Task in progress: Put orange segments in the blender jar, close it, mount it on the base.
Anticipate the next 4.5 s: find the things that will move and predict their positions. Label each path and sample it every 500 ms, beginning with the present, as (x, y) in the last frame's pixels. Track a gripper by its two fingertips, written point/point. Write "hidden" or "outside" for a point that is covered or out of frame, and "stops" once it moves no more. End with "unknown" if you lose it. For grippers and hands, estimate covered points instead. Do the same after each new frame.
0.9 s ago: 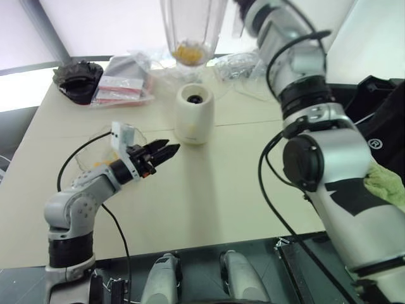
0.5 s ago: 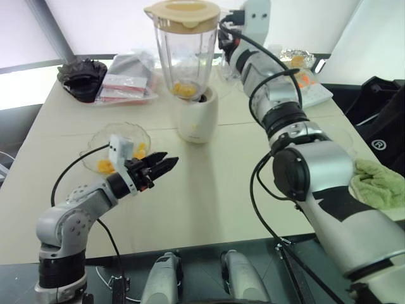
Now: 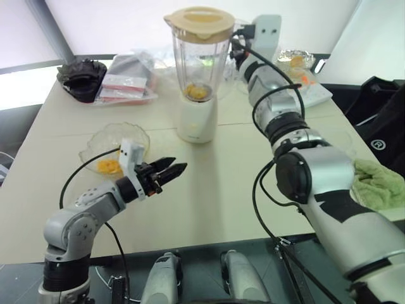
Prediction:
left gripper: (176, 158)/(187, 164) (179, 159)/(190, 165) (180, 158)/(192, 165) (182, 158)/(194, 164) (184, 159)/(196, 165) (186, 160)/(197, 166) stops
right gripper: (232, 44)/(239, 42) (228, 46)/(235, 44) (230, 46)/(237, 44) (232, 47)/(240, 46) (234, 71)/(265, 65) (236, 66)/(258, 62) (238, 63)/(248, 61) (235, 61)/(243, 60) (225, 66)/(240, 60) (225, 66)/(240, 60)

